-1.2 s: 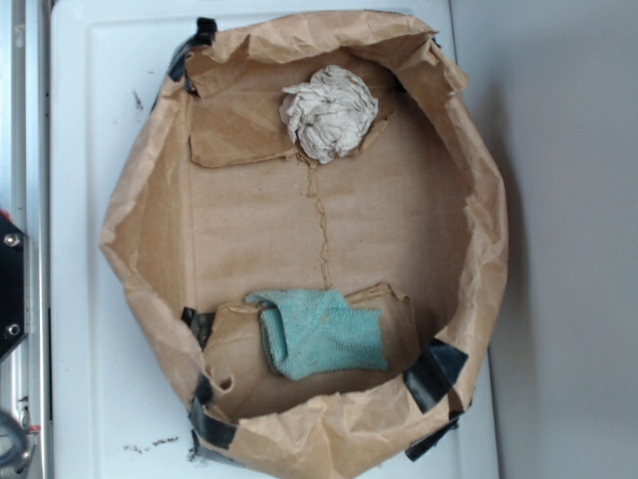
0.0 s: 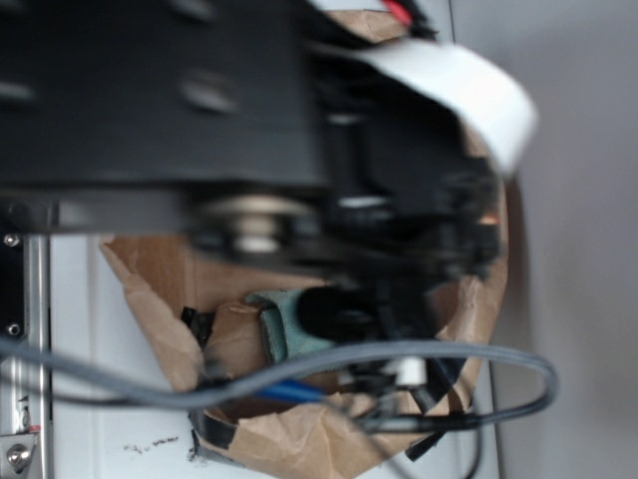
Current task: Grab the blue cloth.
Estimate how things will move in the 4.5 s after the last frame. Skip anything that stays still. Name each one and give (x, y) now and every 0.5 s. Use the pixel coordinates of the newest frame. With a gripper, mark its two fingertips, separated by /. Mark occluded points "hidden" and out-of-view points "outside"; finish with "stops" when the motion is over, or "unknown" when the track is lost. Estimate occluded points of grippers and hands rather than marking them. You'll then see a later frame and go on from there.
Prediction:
blue cloth: (320, 334) (320, 334) (320, 334) hidden hidden hidden (320, 334) hidden (330, 317) (351, 281)
black robot gripper: (377, 364)/(377, 220) (348, 374)/(348, 232) (319, 384)/(319, 244) (315, 413)/(321, 269) (301, 422)/(318, 278) (306, 389)/(322, 262) (309, 372)/(323, 254) (315, 377)/(328, 277) (334, 344)/(342, 283) (344, 304)/(351, 269)

